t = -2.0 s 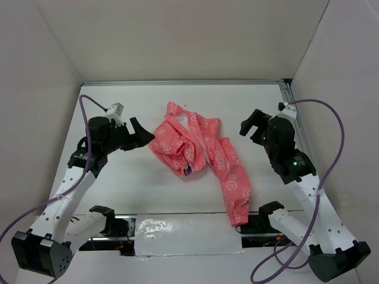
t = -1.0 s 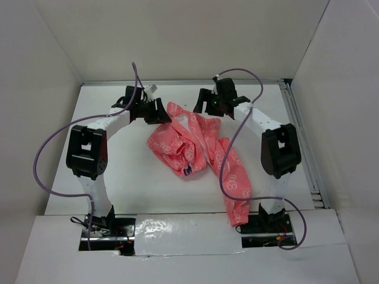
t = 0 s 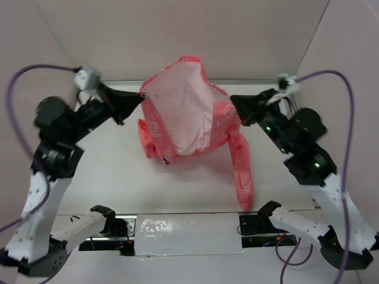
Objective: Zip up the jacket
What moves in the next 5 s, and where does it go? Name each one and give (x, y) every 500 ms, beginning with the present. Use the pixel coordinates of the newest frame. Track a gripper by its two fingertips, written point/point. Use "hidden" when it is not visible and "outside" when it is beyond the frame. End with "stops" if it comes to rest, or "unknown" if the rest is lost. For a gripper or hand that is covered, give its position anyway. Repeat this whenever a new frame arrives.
pink patterned hooded jacket: (192, 121) (178, 155) (185, 190) (186, 192) (186, 191) (192, 175) (195, 165) stops
robot's left gripper: (145, 94)/(145, 94) (122, 71)/(122, 71) (168, 149)/(168, 149) (164, 136)/(177, 136) (167, 197)/(179, 198) (177, 170)/(189, 165) (170, 127)/(183, 125) (181, 93)/(192, 95) (188, 100)/(199, 103) (193, 103)/(204, 108) (198, 105)/(198, 105)
robot's right gripper: (230, 94)/(230, 94) (258, 81)/(258, 81) (210, 135)/(210, 135) (202, 136)/(220, 138) (208, 179)/(226, 181) (212, 145)/(226, 152) (214, 128)/(230, 133) (207, 110)/(223, 111) (215, 116)/(217, 116) (217, 123)/(217, 123) (216, 122)/(216, 122)

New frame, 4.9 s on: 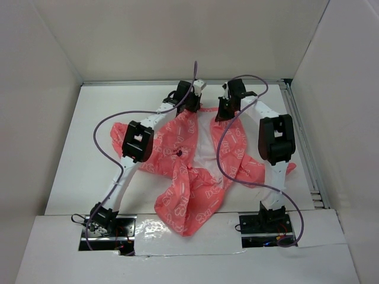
robot's left gripper: (199, 107)/(199, 107) (192, 89)/(192, 89) (185, 158)/(187, 159) (180, 143)/(194, 147) (175, 152)/(190, 154) (185, 154)/(185, 154) (182, 107)/(182, 107) (179, 142)/(191, 141) (170, 150)/(185, 150) (173, 158)/(184, 157) (170, 146)/(185, 142)
robot's right gripper: (216, 121)/(216, 121) (217, 121)/(217, 121) (209, 138)/(209, 138) (212, 146)/(212, 146) (215, 145)/(215, 145) (215, 147)/(215, 147) (212, 124)/(212, 124) (214, 127)/(214, 127) (216, 136)/(216, 136) (212, 143)/(212, 143) (210, 144)/(216, 146)

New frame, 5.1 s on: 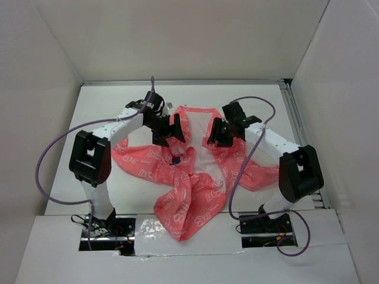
robot's left gripper: (170, 146)/(185, 142) (177, 150)/(177, 150) (183, 132)/(183, 132) (184, 134)/(184, 134) (188, 129)/(188, 129) (188, 133)/(188, 133) (187, 134)/(187, 134) (178, 136)/(190, 135) (180, 126)/(186, 129) (195, 131)/(197, 136) (196, 129)/(196, 132)
robot's right gripper: (208, 143)/(217, 146) (202, 137)/(215, 140) (192, 139)/(203, 143) (189, 132)/(197, 140) (189, 132)/(195, 144) (190, 127)/(194, 138) (195, 131)/(195, 131) (194, 121)/(194, 121) (195, 125)/(195, 125) (194, 120)/(194, 120) (193, 122)/(193, 122)

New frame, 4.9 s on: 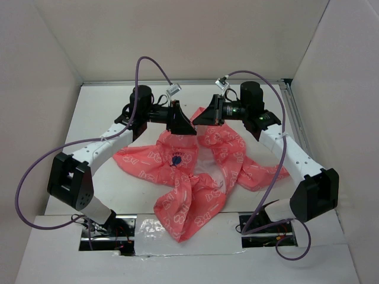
robot's left gripper: (196, 129)/(197, 132) (195, 131)/(195, 131) (195, 131)/(195, 131) (195, 134)/(195, 134) (184, 152)/(184, 152) (183, 145)/(183, 145) (184, 143)/(184, 143) (184, 142)/(184, 142) (183, 138)/(183, 138) (193, 135)/(193, 135) (195, 137)/(195, 137)
robot's right gripper: (193, 122)/(193, 122) (192, 122)/(192, 122) (191, 122)/(191, 122) (192, 124)/(197, 126) (211, 127)/(221, 131) (204, 141)/(215, 139) (200, 142)/(210, 139) (200, 142)/(200, 142) (201, 139)/(201, 139) (198, 137)/(198, 137) (194, 138)/(197, 138)

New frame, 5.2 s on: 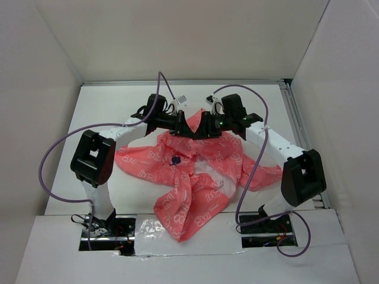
robot's left gripper: (195, 137)/(195, 137) (194, 137)/(194, 137) (193, 136)/(193, 136) (193, 136)/(193, 136) (197, 132)/(197, 132) (185, 117)/(185, 117) (191, 125)/(191, 125) (191, 125)/(191, 125) (192, 131)/(192, 131) (192, 132)/(192, 132) (192, 134)/(192, 134)
robot's right gripper: (192, 138)/(197, 138) (191, 147)/(199, 145) (189, 152)/(200, 145) (192, 145)/(192, 145) (202, 138)/(202, 138) (209, 139)/(210, 139) (209, 131)/(209, 131) (201, 133)/(201, 133) (199, 133)/(199, 133) (197, 133)/(197, 133) (195, 133)/(195, 133)

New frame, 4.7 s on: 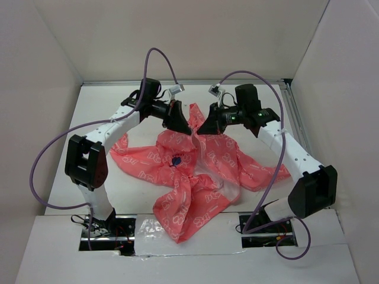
robot's left gripper: (192, 133)/(192, 133) (193, 134)/(193, 134) (193, 135)/(193, 135) (193, 137)/(193, 137) (194, 134)/(194, 134) (197, 133)/(197, 133) (202, 131)/(202, 131) (199, 135)/(199, 135) stops
robot's right gripper: (197, 132)/(197, 132) (196, 134)/(196, 134) (198, 133)/(198, 133) (197, 135)/(197, 135) (199, 131)/(199, 131) (200, 128)/(200, 128) (206, 124)/(206, 124) (209, 120)/(211, 119) (202, 128)/(207, 126) (201, 131)/(201, 131) (200, 125)/(200, 125)

